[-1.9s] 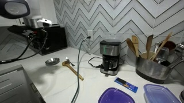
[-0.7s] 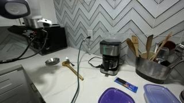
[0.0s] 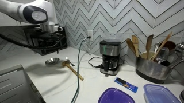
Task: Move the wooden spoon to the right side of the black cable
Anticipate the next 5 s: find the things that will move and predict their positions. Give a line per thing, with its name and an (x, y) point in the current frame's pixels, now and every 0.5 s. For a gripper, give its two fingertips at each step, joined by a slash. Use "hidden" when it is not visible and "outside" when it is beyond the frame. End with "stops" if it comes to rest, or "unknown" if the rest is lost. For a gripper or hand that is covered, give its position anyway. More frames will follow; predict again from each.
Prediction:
wooden spoon: (72, 70) (72, 70) (72, 70) (72, 70) (72, 70) (72, 70) (72, 70) (72, 70) (73, 70) (72, 69) (67, 67)
gripper: (58, 53)/(46, 53) (68, 57)/(56, 59) (70, 62)/(59, 64) (70, 62)/(59, 64) (72, 63)/(61, 66) (74, 65)/(65, 68) (75, 66)/(66, 70) (74, 68)/(68, 71) (72, 68)/(71, 69) (72, 67)/(70, 68) (66, 65)/(64, 66)

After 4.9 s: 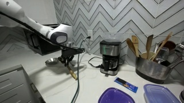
wooden spoon: (68, 68) (64, 66) (71, 58) (79, 50) (86, 56) (88, 68) (89, 75) (88, 78) (89, 80) (90, 82) (92, 84)
gripper: (68, 65)/(66, 66) (63, 63)/(61, 63) (68, 53)/(66, 53) (79, 48)/(77, 48) (88, 53)/(85, 53) (91, 65)/(88, 65) (91, 73)/(88, 73) (91, 73)/(88, 73) (91, 74)/(89, 74) (93, 77)/(91, 77) (94, 80)/(92, 80)

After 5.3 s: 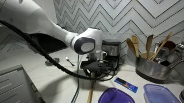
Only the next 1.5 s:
gripper: (95, 81)/(91, 80) (98, 74)/(87, 73) (98, 63)/(85, 62) (90, 57)/(78, 54)

